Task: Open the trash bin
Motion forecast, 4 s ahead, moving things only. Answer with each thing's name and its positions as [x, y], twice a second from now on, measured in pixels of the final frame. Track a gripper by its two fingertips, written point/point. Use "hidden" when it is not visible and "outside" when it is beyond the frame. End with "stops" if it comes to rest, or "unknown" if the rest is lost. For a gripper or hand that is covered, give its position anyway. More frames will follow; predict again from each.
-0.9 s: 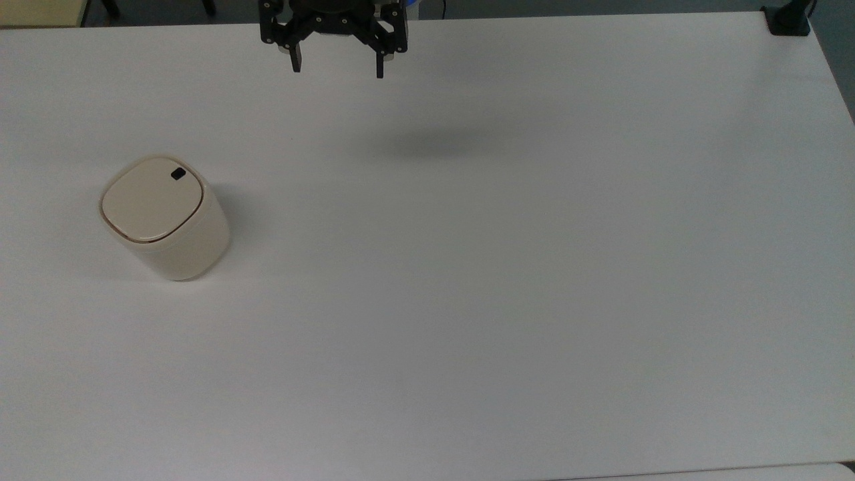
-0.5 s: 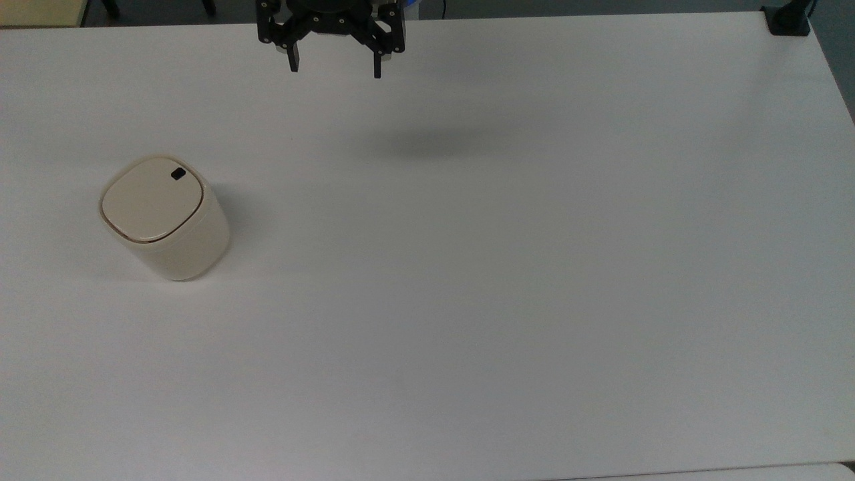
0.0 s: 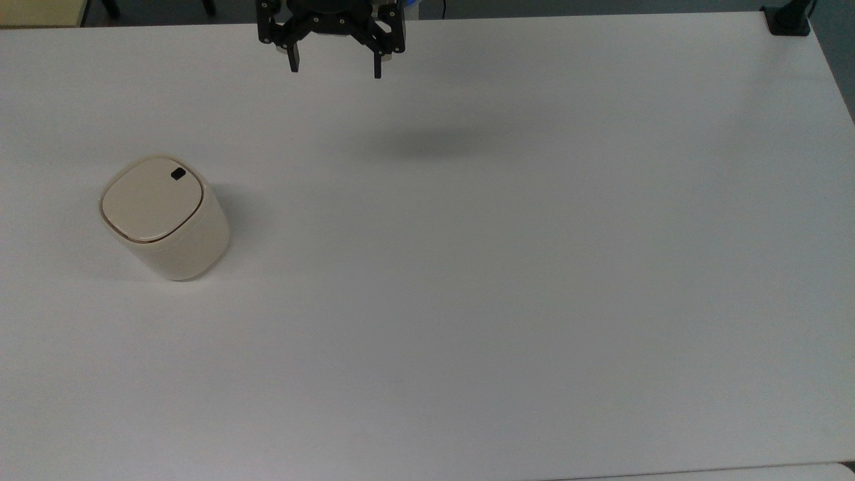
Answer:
gripper: [298, 68]/[374, 73] [321, 78]/[357, 80] [333, 94]/[336, 94] [230, 129]/[233, 130] [175, 168]/[177, 169] [180, 190]/[181, 191] [171, 186]/[173, 188] [258, 128]/[264, 130] [327, 109]/[336, 110]

